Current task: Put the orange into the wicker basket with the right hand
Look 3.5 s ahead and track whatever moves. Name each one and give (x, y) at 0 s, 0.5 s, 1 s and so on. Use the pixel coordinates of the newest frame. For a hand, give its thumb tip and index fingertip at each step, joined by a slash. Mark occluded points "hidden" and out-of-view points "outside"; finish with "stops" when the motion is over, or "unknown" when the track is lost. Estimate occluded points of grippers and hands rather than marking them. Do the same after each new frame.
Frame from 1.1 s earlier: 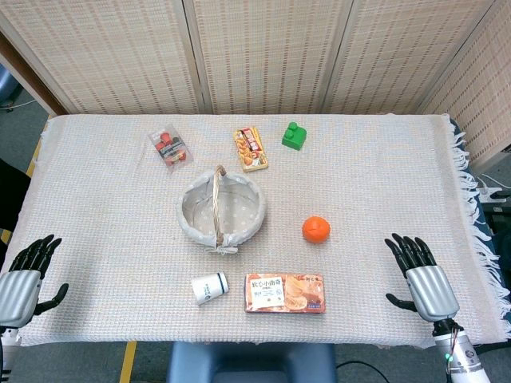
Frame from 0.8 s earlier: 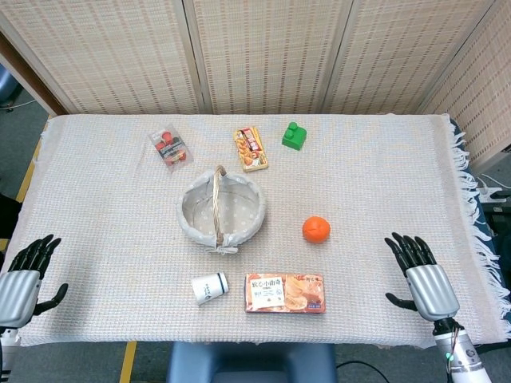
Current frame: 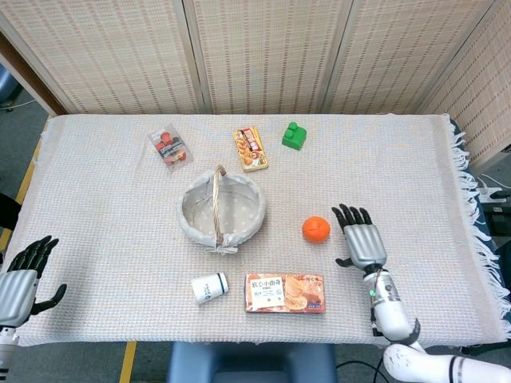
orange: (316, 229) (316, 229) (307, 223) (255, 203) (235, 206) (241, 217) stops
right robot hand: (337, 261)/(333, 208) (304, 251)/(302, 205) (294, 233)/(295, 194) (242, 214)/(241, 176) (225, 220)/(221, 177) (241, 227)/(236, 173) (309, 253)/(303, 198) (371, 286)/(366, 233)

